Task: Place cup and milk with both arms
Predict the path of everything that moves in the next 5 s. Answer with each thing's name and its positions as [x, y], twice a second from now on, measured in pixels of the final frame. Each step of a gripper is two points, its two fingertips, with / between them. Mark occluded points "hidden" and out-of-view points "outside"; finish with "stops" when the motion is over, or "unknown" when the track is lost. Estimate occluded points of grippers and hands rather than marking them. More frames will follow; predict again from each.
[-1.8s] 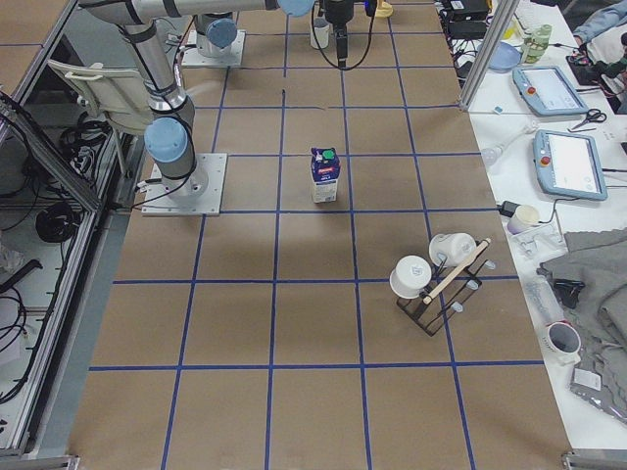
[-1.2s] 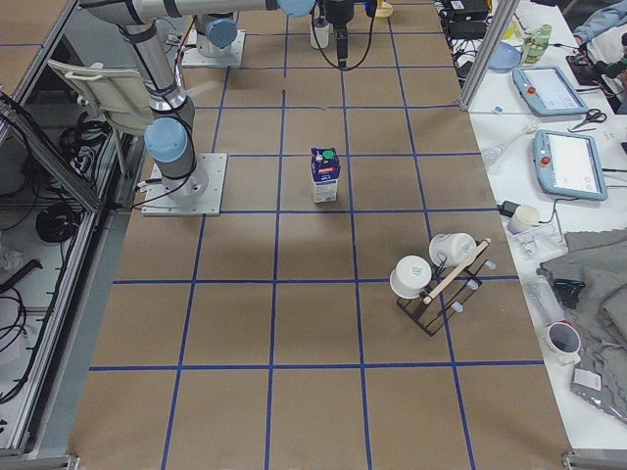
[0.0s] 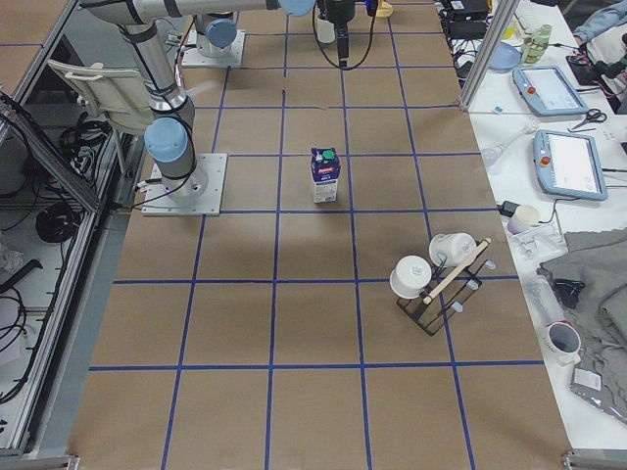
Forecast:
white cup: [326, 29] [339, 36] [353, 43] [366, 50] [345, 79] [334, 93] [331, 95] hidden hidden hidden hidden
left gripper: [324, 20]/[329, 20] [337, 26]/[342, 26] [350, 33]/[356, 33] [363, 40]/[369, 40] [342, 70]/[347, 70] [331, 84]/[337, 84] [328, 87]/[334, 87] [331, 79]/[337, 79] [337, 64]/[344, 64] [342, 52]/[349, 52] outside
right gripper: [343, 68]/[343, 62] [343, 68]/[343, 62] [342, 69]/[342, 63] [342, 69]/[342, 64] [347, 82]/[346, 75] [349, 101]/[348, 94] [350, 124]/[349, 117] [344, 140]/[344, 132] [335, 152]/[335, 143] [327, 162]/[327, 153] [329, 161]/[329, 154]

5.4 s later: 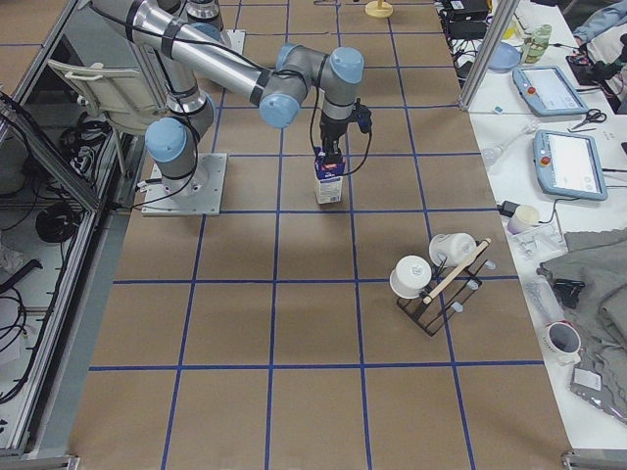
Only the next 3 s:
blue and white milk carton: [329, 177] [335, 152] [338, 129] [335, 113] [333, 99] [332, 102] [331, 105]
right gripper: [330, 161]/[330, 155] [335, 134]/[335, 129] [337, 111]/[337, 106] [335, 93]/[335, 88] [333, 78]/[333, 73] stops

